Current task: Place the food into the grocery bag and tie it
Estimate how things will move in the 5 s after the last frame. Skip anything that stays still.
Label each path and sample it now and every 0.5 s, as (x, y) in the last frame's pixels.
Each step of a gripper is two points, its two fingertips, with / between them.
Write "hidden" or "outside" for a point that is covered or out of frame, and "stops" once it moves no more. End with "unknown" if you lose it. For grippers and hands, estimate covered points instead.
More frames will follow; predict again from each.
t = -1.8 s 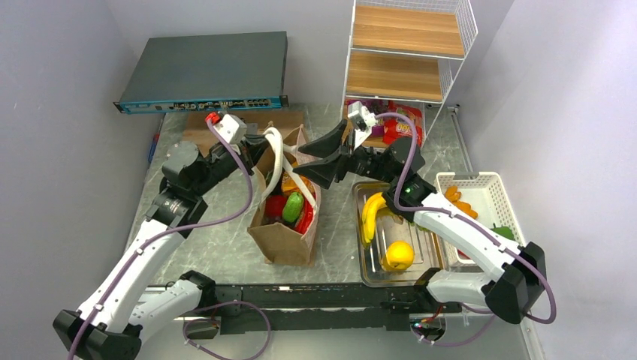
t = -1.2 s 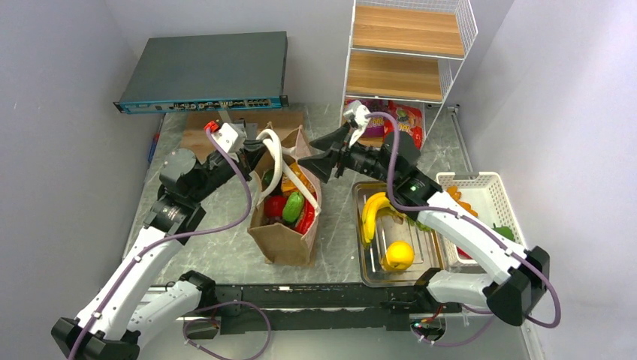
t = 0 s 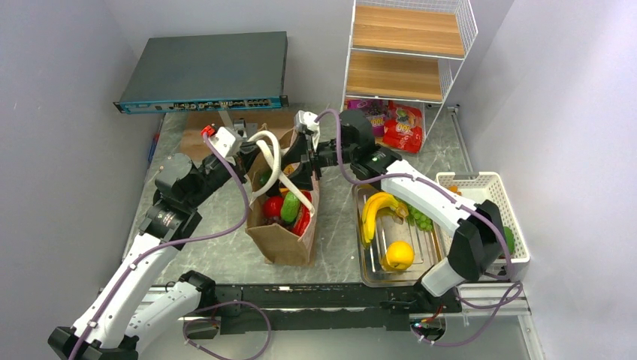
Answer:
robot's right gripper: (278, 186)/(278, 165) (275, 189)/(270, 170) (270, 190)/(262, 172) (259, 195)/(252, 176) (249, 197)/(243, 179) (242, 196)/(238, 186) (236, 191)/(236, 191) (245, 184)/(245, 183) (263, 178)/(264, 177) (277, 173)/(278, 173) (289, 170)/(289, 170)

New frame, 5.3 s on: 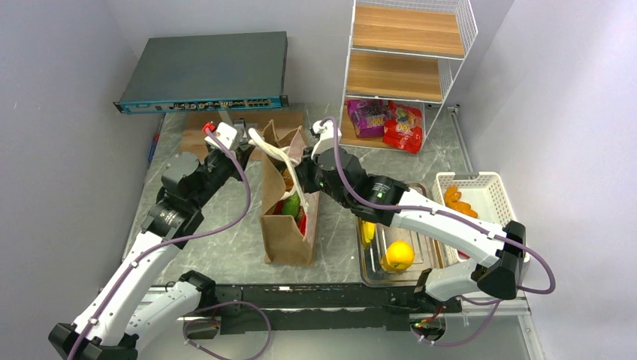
brown grocery bag with white handles: (289, 198) (290, 197) (290, 197) (293, 195) (297, 192) (300, 190) (300, 190) (300, 190) (300, 190) (304, 192) (309, 197)
robot's right gripper: (296, 169)/(296, 168) (303, 167)/(304, 167) (306, 167)/(307, 167) (305, 160)/(306, 159) (310, 148)/(311, 148) (314, 144)/(315, 143) (322, 148)/(323, 148) (325, 151)/(326, 151) (335, 154)/(336, 154) (351, 157)/(351, 158) (369, 172)/(369, 172)

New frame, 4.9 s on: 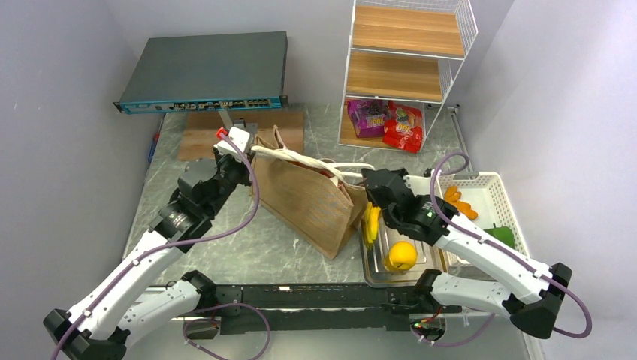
brown grocery bag with white handles: (309, 197) (309, 199) (309, 199) (329, 188) (339, 181) (333, 183) (330, 184) (330, 184) (330, 184) (330, 184) (318, 191)
robot's left gripper: (250, 148)/(250, 148) (252, 150)/(252, 150) (250, 149)/(250, 149) (178, 140)/(178, 140) (186, 133)/(210, 133) (252, 136)/(278, 149) (271, 147)/(290, 143) (283, 146)/(295, 136) (294, 151)/(303, 143) (299, 147)/(299, 147) (271, 142)/(271, 142)
robot's right gripper: (368, 171)/(369, 172) (375, 177)/(375, 178) (377, 182)/(377, 183) (415, 187)/(415, 188) (400, 169)/(400, 170) (382, 161)/(383, 161) (376, 159)/(377, 160) (375, 159)/(375, 159) (374, 158)/(374, 159) (373, 158)/(373, 158) (363, 158)/(363, 158)

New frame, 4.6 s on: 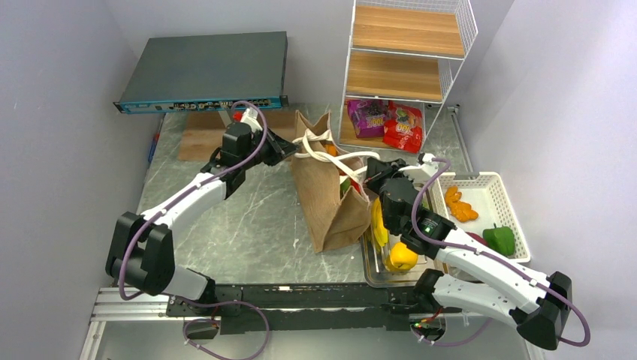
brown grocery bag with white handles: (330, 184) (315, 192) (301, 199) (301, 200) (301, 200) (297, 201) (283, 207) (285, 207) (285, 207) (285, 207) (275, 204)
robot's left gripper: (298, 147)/(298, 147) (265, 144)/(265, 144) (241, 154)/(241, 154) (236, 158)/(236, 158) (235, 159)/(235, 159) (231, 160)/(231, 160) (228, 155)/(228, 155) (255, 157)/(255, 157) (259, 160)/(259, 160) (232, 153)/(232, 153) (224, 159)/(224, 159)
robot's right gripper: (372, 158)/(373, 159) (360, 157)/(360, 158) (349, 163)/(350, 163) (355, 172)/(355, 173) (357, 176)/(357, 177) (351, 165)/(352, 166) (317, 152)/(318, 152) (279, 155)/(280, 155) (263, 164)/(264, 163) (332, 160)/(333, 160) (343, 178)/(344, 179)

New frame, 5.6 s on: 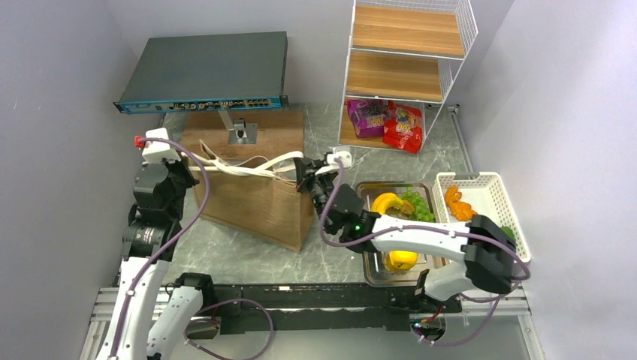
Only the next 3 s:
robot's left gripper: (182, 158)/(182, 158) (173, 161)/(174, 161) (147, 174)/(174, 164) (138, 184)/(174, 170) (120, 165)/(160, 151) (172, 135)/(209, 140) (201, 126)/(233, 134)
robot's right gripper: (298, 154)/(299, 154) (292, 152)/(294, 151) (292, 156)/(307, 153) (295, 163)/(321, 159) (297, 148)/(323, 142) (310, 160)/(337, 154) (353, 160)/(383, 160)

